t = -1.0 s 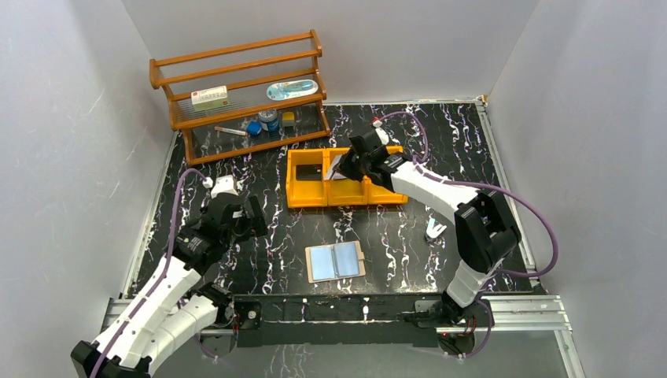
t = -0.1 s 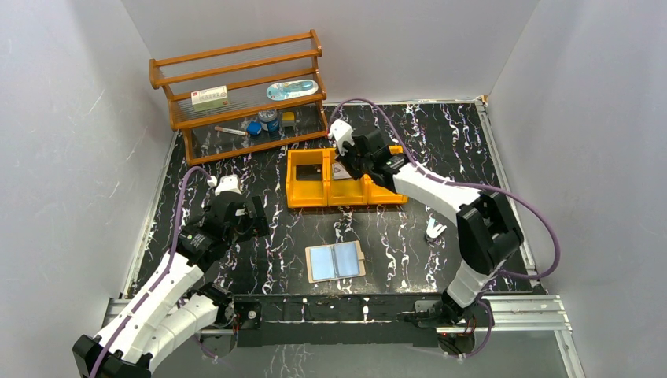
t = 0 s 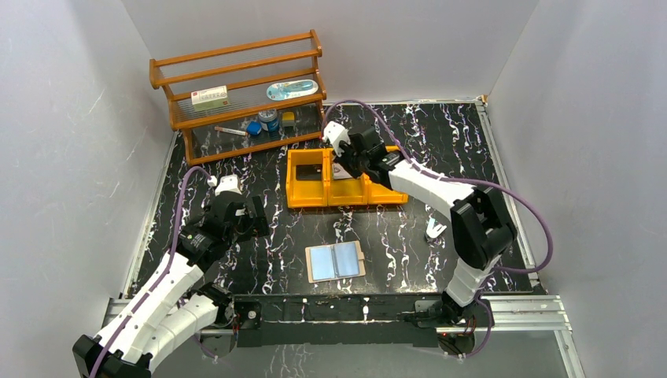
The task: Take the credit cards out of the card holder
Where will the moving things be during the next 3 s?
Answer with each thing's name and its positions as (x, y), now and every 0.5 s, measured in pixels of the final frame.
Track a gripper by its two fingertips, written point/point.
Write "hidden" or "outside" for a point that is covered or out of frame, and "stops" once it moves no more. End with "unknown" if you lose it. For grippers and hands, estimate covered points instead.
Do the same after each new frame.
robot's left gripper: (233, 228)/(265, 222) (233, 227)/(266, 221) (234, 227)/(266, 221) (234, 227)/(266, 221) (234, 227)/(266, 221) (231, 213)/(264, 206) (213, 169)/(250, 159)
robot's right gripper: (346, 164)/(346, 164) (349, 162)/(349, 162) (346, 166)/(346, 166) (345, 175)/(346, 168) (341, 163)/(349, 148) (375, 151)/(406, 148) (403, 142)/(435, 146)

